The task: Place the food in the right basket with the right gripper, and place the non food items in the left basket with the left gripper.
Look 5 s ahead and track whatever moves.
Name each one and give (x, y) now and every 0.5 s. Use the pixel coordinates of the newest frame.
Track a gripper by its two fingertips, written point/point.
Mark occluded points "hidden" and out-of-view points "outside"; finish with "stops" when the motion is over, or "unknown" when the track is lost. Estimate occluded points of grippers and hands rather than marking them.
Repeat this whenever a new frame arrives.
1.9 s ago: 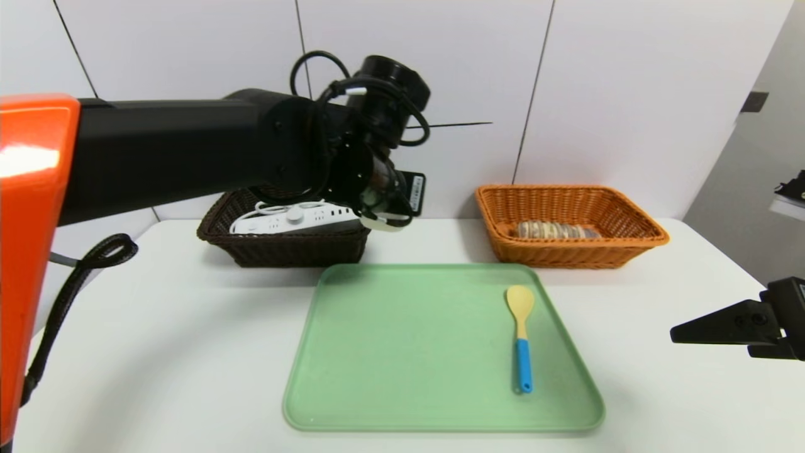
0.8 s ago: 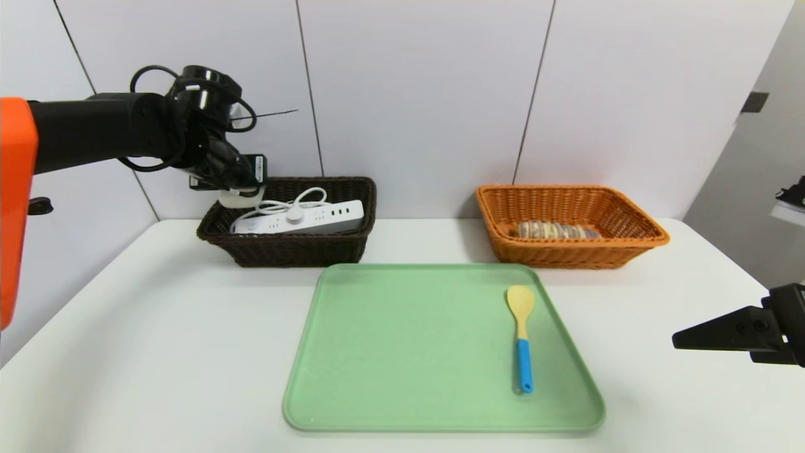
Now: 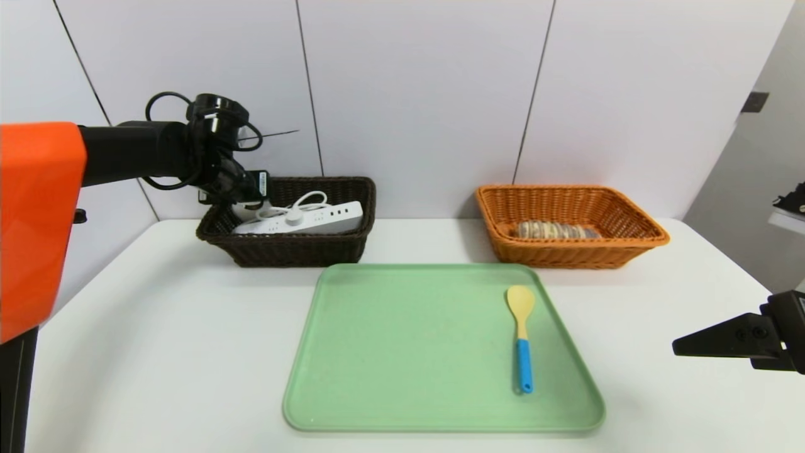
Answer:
white charger block: (252, 205) (270, 200) (270, 200) hidden hidden (270, 200) stops
robot's left gripper: (233, 199)/(271, 196) (219, 164)/(268, 160) (275, 149)/(334, 142) (338, 210)/(404, 204) (372, 244)/(445, 244) (422, 286)/(496, 291) (456, 295)/(527, 311) (467, 311)/(534, 332) (479, 308)/(545, 332) (477, 316)/(541, 341) (475, 316)/(538, 339)

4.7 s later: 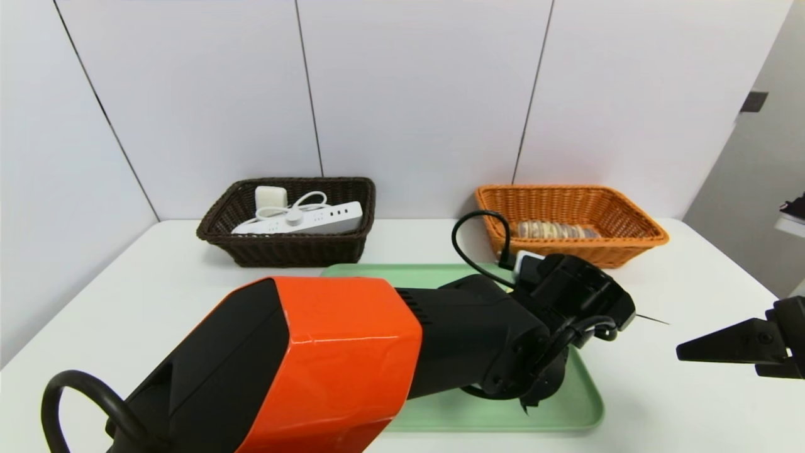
wooden spoon with blue handle: hidden hidden (521, 337) (521, 337) (521, 337) (521, 337) hidden hidden (489, 297) (402, 221) (319, 175)
robot's left gripper: (476, 317)/(540, 341) (475, 316)/(539, 337) (479, 318)/(546, 337) (480, 320)/(547, 339) (478, 323)/(543, 342) (482, 327)/(533, 342) (501, 334)/(513, 338) (501, 331)/(508, 334) (494, 299)/(501, 301) (402, 222)/(408, 223) (307, 169)/(312, 171)

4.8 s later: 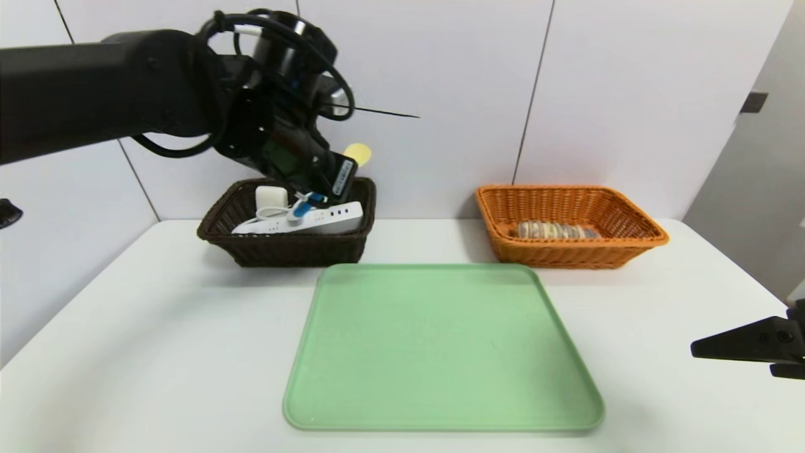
wooden spoon with blue handle: (332, 180) (303, 170) (314, 199) hidden hidden hidden hidden hidden hidden hidden hidden
robot's left gripper: (334, 182)/(339, 184) (301, 171)/(304, 174) (314, 200)/(317, 203) (312, 205)/(327, 221) (275, 170)/(308, 188) (194, 186)/(252, 187) (76, 264)/(163, 258) outside/(79, 309) outside/(6, 410) outside outside
robot's right gripper: (699, 354)/(775, 370) (700, 357)/(776, 372) (701, 357)/(778, 373) (701, 356)/(778, 373) (705, 353)/(781, 370) (707, 347)/(779, 355) (721, 339)/(792, 328) (782, 337)/outside outside outside outside

